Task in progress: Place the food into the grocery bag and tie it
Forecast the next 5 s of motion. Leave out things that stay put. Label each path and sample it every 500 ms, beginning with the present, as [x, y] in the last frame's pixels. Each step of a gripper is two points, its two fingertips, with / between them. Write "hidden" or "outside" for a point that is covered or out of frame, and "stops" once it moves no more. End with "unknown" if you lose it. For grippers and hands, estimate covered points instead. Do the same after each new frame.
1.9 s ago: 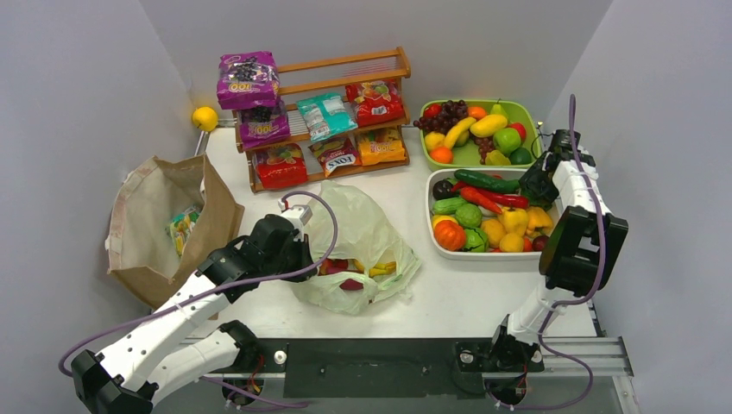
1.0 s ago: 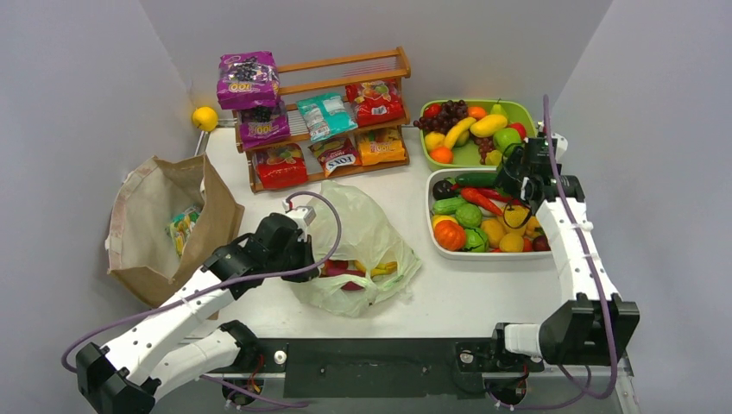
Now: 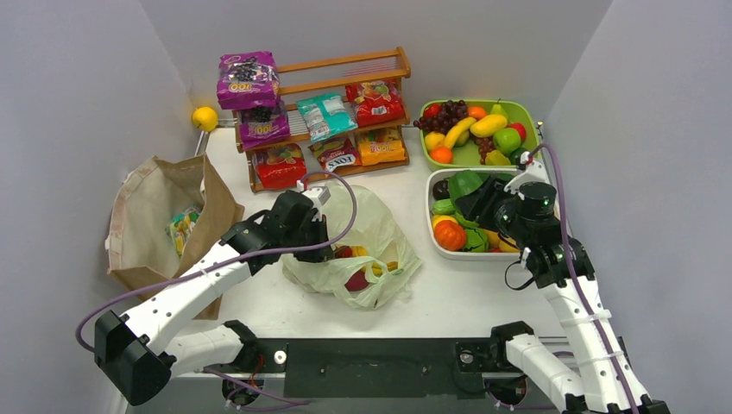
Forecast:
green bell pepper: [465, 189] [422, 213] [385, 240] [360, 247] [340, 245] [334, 224] hidden hidden hidden hidden hidden
robot's left gripper: [331, 255]/[333, 255] [326, 258]/[328, 259] [322, 263]/[323, 264] [323, 263]/[325, 263] [327, 253]/[329, 253] [322, 231]/[324, 231] [319, 229]/[321, 229] [309, 226]/[336, 229] [336, 260]/[367, 267] [353, 282]/[383, 272] [363, 286]/[391, 272]
robot's right gripper: [459, 201]/[473, 206] [419, 226]/[433, 225] [388, 252]/[400, 246] [357, 276]/[370, 270] [335, 256]/[349, 252] [320, 231]/[346, 227] [333, 227]/[363, 220] [375, 232]/[404, 226] [386, 255]/[410, 247] [377, 257]/[400, 250] [374, 258]/[392, 252]

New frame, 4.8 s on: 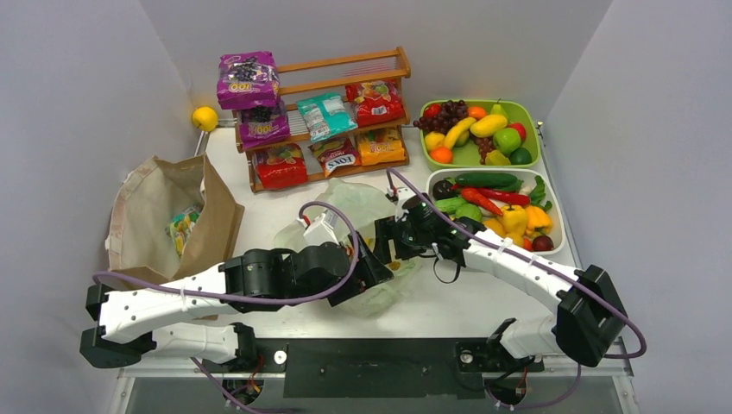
robot's left gripper: [363, 287]/[390, 274] [363, 293]/[391, 279] [370, 292]/[387, 282] [368, 281]/[387, 269] [363, 274]/[382, 262] [331, 265]/[343, 254] [324, 269]/[336, 257] [335, 263]/[346, 254] [348, 261]/[352, 258] [342, 259]/[344, 258] [302, 218]/[303, 217]
robot's right gripper: [373, 257]/[395, 250] [374, 269]/[388, 264] [376, 270]/[377, 269] [377, 270]/[379, 269] [369, 276]/[370, 275] [347, 257]/[348, 257] [347, 261]/[348, 261] [345, 265]/[346, 265] [349, 265]/[350, 265] [360, 256]/[361, 255] [388, 183]/[390, 183]

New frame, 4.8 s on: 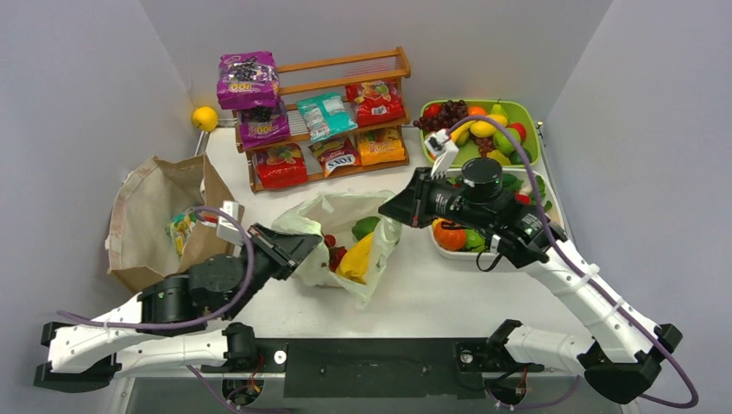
light green plastic bag: [341, 242] [346, 238] [350, 232] [354, 239] [356, 244] [353, 244] stops
robot's left gripper: [319, 236]/[320, 235] [289, 195]/[290, 194] [318, 215]/[319, 215] [350, 233]/[351, 232] [357, 242]/[361, 243] [330, 245]/[341, 249] [316, 247]/[324, 256] [329, 253]/[332, 261] [337, 247]/[340, 258] [346, 236]/[353, 259] [350, 224]/[361, 254]
robot's right gripper: [380, 208]/[381, 208] [393, 142]/[394, 143] [382, 190]/[383, 190] [361, 226]/[362, 225] [352, 245]/[353, 245] [354, 248]/[355, 247] [355, 250]/[356, 250] stops

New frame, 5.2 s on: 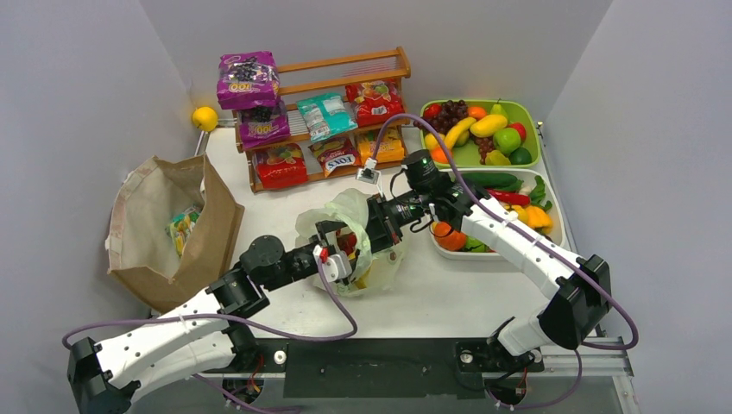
robot's left gripper: [356, 222]/[366, 252] [368, 232]/[373, 251] [370, 241]/[371, 243] [368, 236]/[368, 238] [366, 235]/[367, 237] [365, 235]/[366, 237] [361, 239]/[362, 241] [361, 241]/[362, 243] [359, 241]/[360, 243] [354, 242]/[355, 244] [351, 242]/[352, 244]
robot's right gripper: [355, 256]/[356, 255] [357, 257]/[357, 256] [360, 256]/[360, 255] [359, 260]/[362, 256] [379, 233]/[386, 229] [368, 246]/[375, 242] [371, 233]/[381, 229] [378, 226]/[387, 222] [378, 235]/[380, 234] [360, 267]/[365, 262] [339, 272]/[343, 263]

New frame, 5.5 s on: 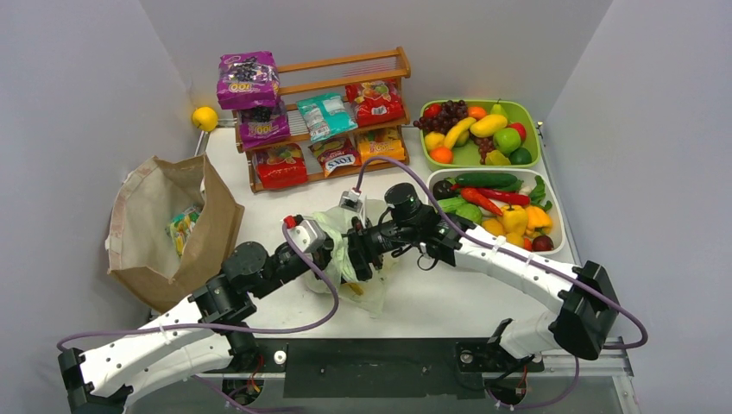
robot's left gripper: [350, 235]/[352, 237] [354, 233]/[355, 235] [350, 227]/[351, 228] [342, 218]/[343, 219] [334, 213]/[336, 214] [336, 216]/[337, 217] [339, 220]/[341, 222] [340, 220]/[342, 221] [340, 224]/[342, 225] [332, 236]/[334, 237] [328, 243]/[329, 244]
robot's right gripper: [335, 281]/[338, 271] [345, 286]/[347, 275] [332, 278]/[335, 263] [316, 264]/[321, 253] [309, 261]/[310, 257] [313, 262]/[313, 260] [322, 253]/[321, 250] [323, 249]/[323, 248] [334, 254]/[335, 253] [342, 252]/[343, 251] [352, 235]/[353, 235]

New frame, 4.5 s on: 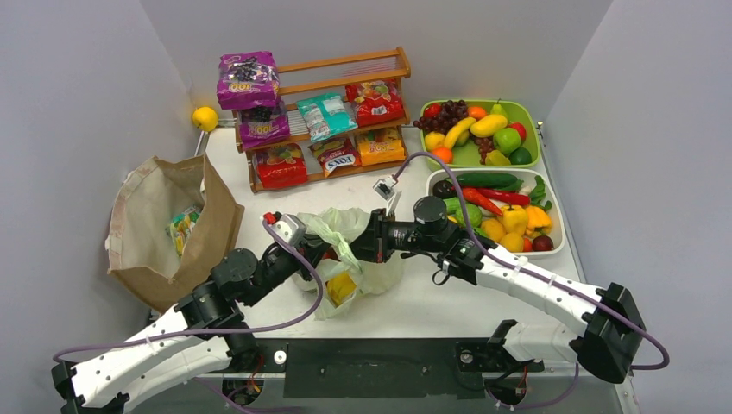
robot's left gripper: [332, 236]/[334, 238] [328, 243]/[329, 244] [309, 248]/[310, 249] [286, 244]/[288, 245] [302, 232]/[325, 252] [328, 241]/[349, 263] [332, 244]/[344, 257] [341, 247]/[343, 249] [318, 266]/[320, 267] [311, 267]/[313, 267] [316, 214]/[318, 215]
robot's right gripper: [342, 252]/[343, 251] [352, 235]/[354, 234] [372, 230]/[373, 230] [383, 232]/[385, 232] [380, 232]/[382, 232] [380, 236]/[381, 236] [378, 238]/[380, 238] [380, 236]/[381, 236] [390, 226]/[392, 226] [397, 237]/[399, 237] [392, 179]/[394, 179]

